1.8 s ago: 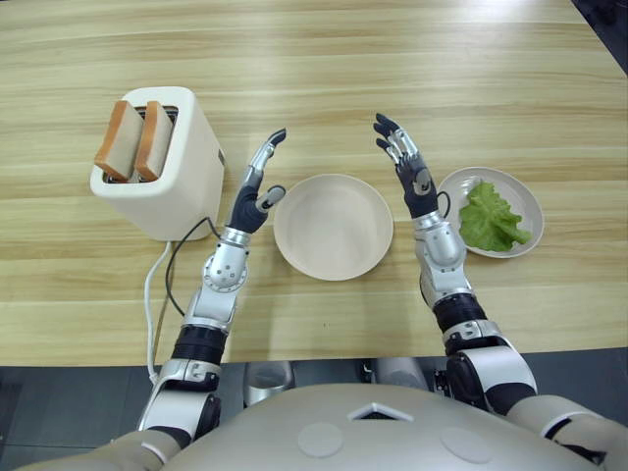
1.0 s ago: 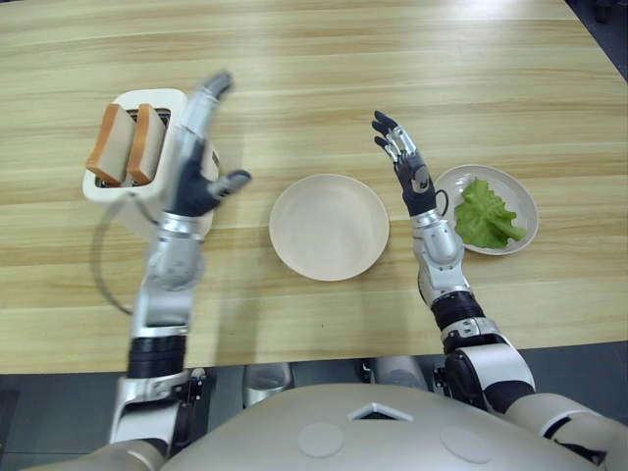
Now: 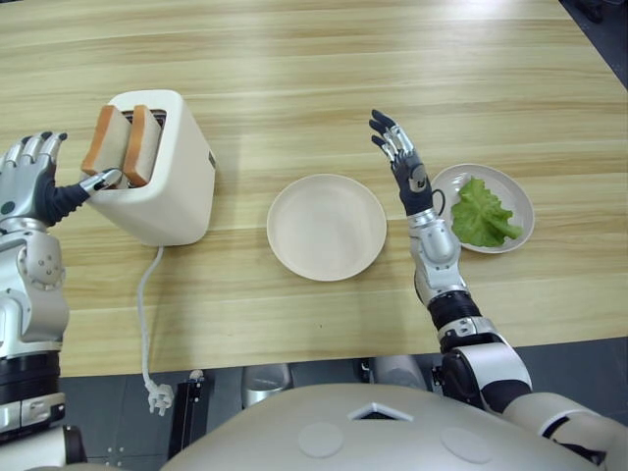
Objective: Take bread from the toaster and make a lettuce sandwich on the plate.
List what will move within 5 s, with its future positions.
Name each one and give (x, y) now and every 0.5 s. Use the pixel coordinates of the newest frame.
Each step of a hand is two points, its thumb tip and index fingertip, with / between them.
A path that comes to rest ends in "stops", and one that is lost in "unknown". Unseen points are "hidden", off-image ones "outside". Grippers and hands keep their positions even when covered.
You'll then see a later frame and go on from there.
slice of bread: (109, 147) (109, 146) (111, 135) (69, 65) (204, 67) (321, 147) (334, 214) (335, 220) (336, 225) stops
left robot hand: (119, 174)/(65, 136) (116, 176)/(78, 153) (114, 158)/(84, 136) (50, 75)/(36, 54) (167, 65)/(152, 41) (290, 137)/(274, 114) (314, 194)/(303, 175) (307, 182)/(295, 157) (301, 170)/(287, 140) (295, 160)/(280, 125) (292, 157)/(275, 120)
right robot hand: (418, 170)/(372, 112) (418, 170)/(373, 113) (417, 170)/(372, 114) (429, 166)/(386, 104) (472, 173)/(468, 115) (489, 207)/(510, 155) (482, 243)/(503, 194) (490, 240)/(505, 200) (499, 237)/(507, 205) (506, 233)/(509, 208) (503, 221)/(502, 199)

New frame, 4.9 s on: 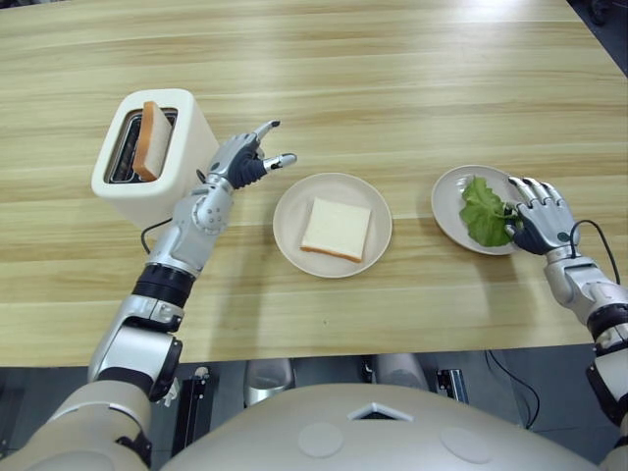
slice of bread: (153, 142) (153, 142) (153, 142) (153, 142) (153, 142) (153, 142) (153, 142) (153, 142) (147, 138) (112, 99) (184, 107)
green lettuce leaf: (487, 212) (463, 183) (440, 154) (366, 189) (326, 214) stops
left robot hand: (295, 158)/(279, 123) (278, 151)/(260, 111) (261, 144)/(240, 100) (194, 119)/(148, 61) (146, 109)/(82, 46) (132, 120)/(63, 65) (147, 149)/(86, 106) (166, 162)/(118, 132) (156, 155)/(122, 129) (109, 99)/(79, 76) (175, 79)/(156, 62)
right robot hand: (507, 228)/(506, 206) (485, 195)/(485, 172) (463, 162)/(463, 137) (387, 190)/(383, 171) (347, 214)/(340, 197) (353, 233)/(343, 202) (354, 227)/(341, 176) (359, 213)/(348, 160) (360, 212)/(350, 159) (364, 206)/(357, 152) (390, 199)/(386, 131)

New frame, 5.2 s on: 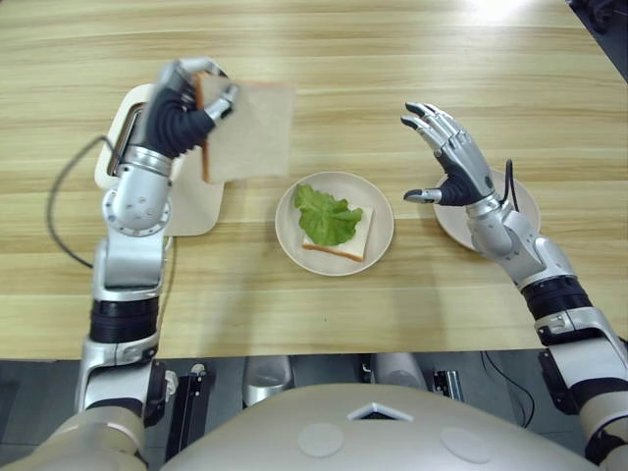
slice of bread: (245, 129) (316, 182) (329, 201) (334, 210) (337, 214) (338, 216) (340, 220) (340, 220) (341, 221) (340, 222) (340, 209)
left robot hand: (235, 89)/(225, 75) (315, 146)/(309, 132) (325, 168)/(318, 158) (330, 177)/(322, 167) (335, 181)/(326, 171) (337, 186)/(327, 175) (328, 153)/(317, 134) (284, 91)/(269, 58) (269, 186)/(270, 161) (290, 287)/(305, 271) (305, 294)/(320, 277)
right robot hand: (405, 196)/(401, 120) (397, 242)/(377, 166) (378, 268)/(348, 201) (369, 273)/(339, 211) (365, 277)/(335, 217) (364, 278)/(335, 224) (365, 277)/(337, 230) (363, 266)/(341, 222) (392, 264)/(378, 241) (403, 287)/(390, 276) (386, 289)/(373, 277)

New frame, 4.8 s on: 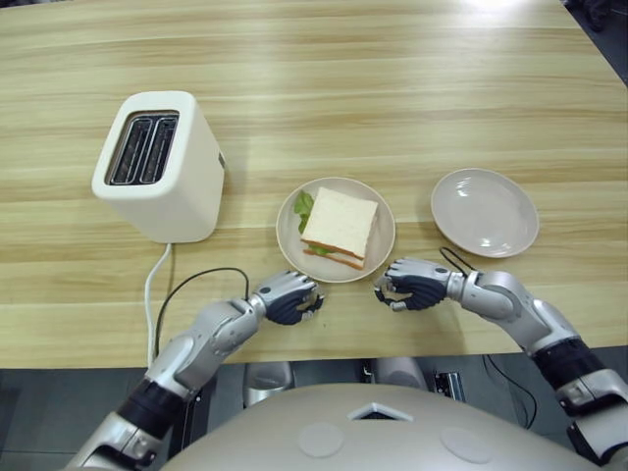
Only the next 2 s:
slice of bread: (339, 235) (341, 199) (344, 163) stops
slice of bread: (339, 223) (342, 188) (344, 153) stops
green lettuce leaf: (327, 222) (331, 185) (335, 149) stops
round beige plate: (336, 230) (339, 194) (342, 158) stops
left robot hand: (306, 315)/(322, 298) (304, 263)/(316, 246) (302, 211)/(310, 194) (298, 201)/(303, 174) (269, 179)/(289, 127)
right robot hand: (392, 306)/(378, 294) (376, 263)/(365, 251) (359, 220)/(351, 208) (370, 211)/(351, 177) (426, 170)/(372, 107)

